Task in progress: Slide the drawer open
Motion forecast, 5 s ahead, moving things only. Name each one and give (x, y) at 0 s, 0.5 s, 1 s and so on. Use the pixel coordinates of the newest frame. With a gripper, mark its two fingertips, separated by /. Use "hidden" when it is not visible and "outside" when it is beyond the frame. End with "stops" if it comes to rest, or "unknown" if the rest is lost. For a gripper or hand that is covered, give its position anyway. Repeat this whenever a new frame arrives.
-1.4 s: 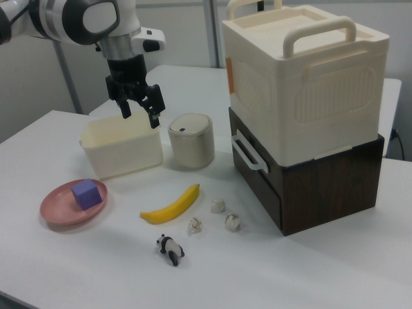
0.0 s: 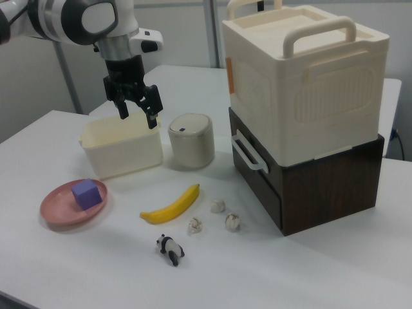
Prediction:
wooden drawer with white handle: (295, 147) (295, 147) (295, 147) (295, 147) (295, 147) (295, 147) (295, 147) (295, 147) (291, 148) (288, 150) (284, 151)
gripper: (155, 129)/(129, 121) (148, 129)/(122, 122) (149, 129)/(122, 122) (181, 129)/(146, 132) (224, 150)/(191, 162) (242, 160)/(212, 175) (253, 163)/(225, 178) (256, 145)/(228, 162) (253, 155)/(224, 171) (248, 160)/(221, 177) (237, 163)/(210, 180)

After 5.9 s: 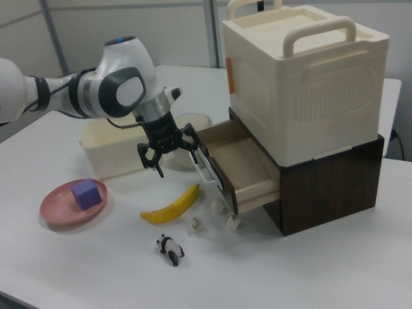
gripper: (198, 165)/(167, 178) (166, 137)/(135, 140) (164, 135)/(143, 127) (163, 137)/(138, 129) (163, 140)/(137, 132) (162, 140)/(137, 132) (162, 140)/(137, 132) (163, 141)/(138, 133) (162, 141)/(136, 133) (162, 140)/(136, 133) (163, 136)/(138, 128)

